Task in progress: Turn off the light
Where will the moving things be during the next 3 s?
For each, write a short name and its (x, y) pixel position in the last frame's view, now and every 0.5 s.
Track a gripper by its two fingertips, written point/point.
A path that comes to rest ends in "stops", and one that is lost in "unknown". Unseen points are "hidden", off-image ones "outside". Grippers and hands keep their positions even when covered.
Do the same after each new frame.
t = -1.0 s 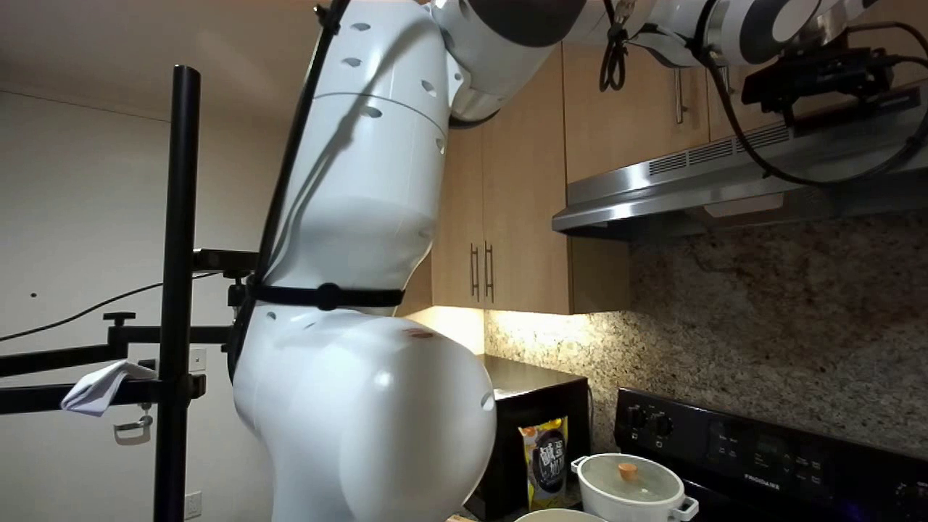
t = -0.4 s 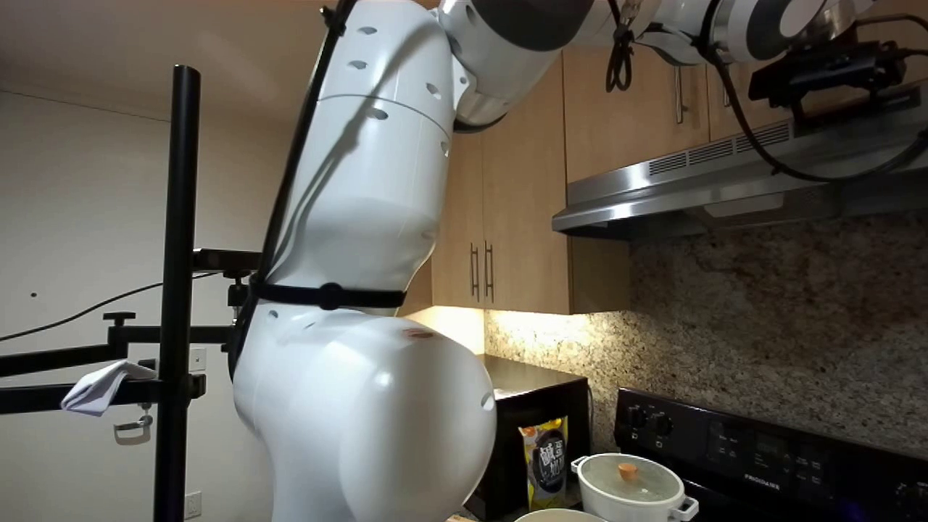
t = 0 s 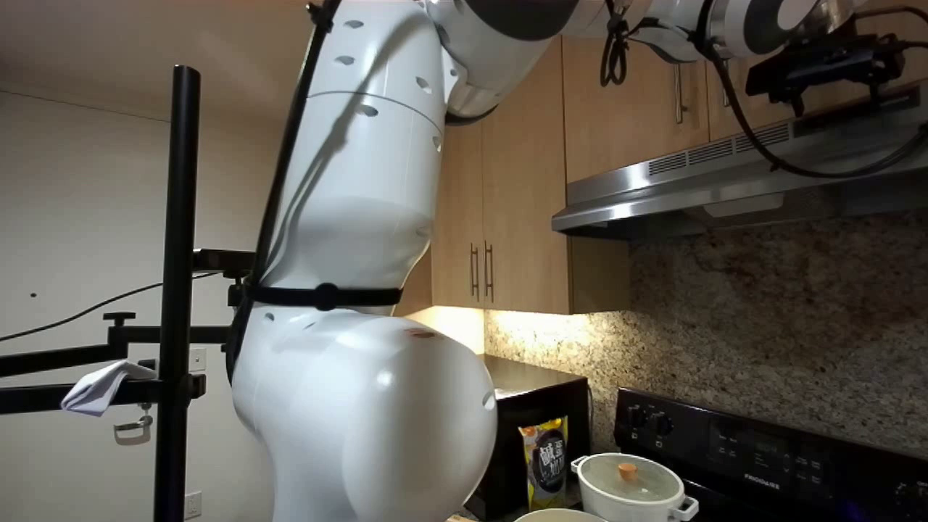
gripper: (875, 100)/(805, 112) (881, 98)/(809, 114) (826, 136)/(765, 151) (769, 160)/(714, 175) (782, 187)/(720, 200) (818, 221)/(735, 234) (784, 253)/(702, 260)

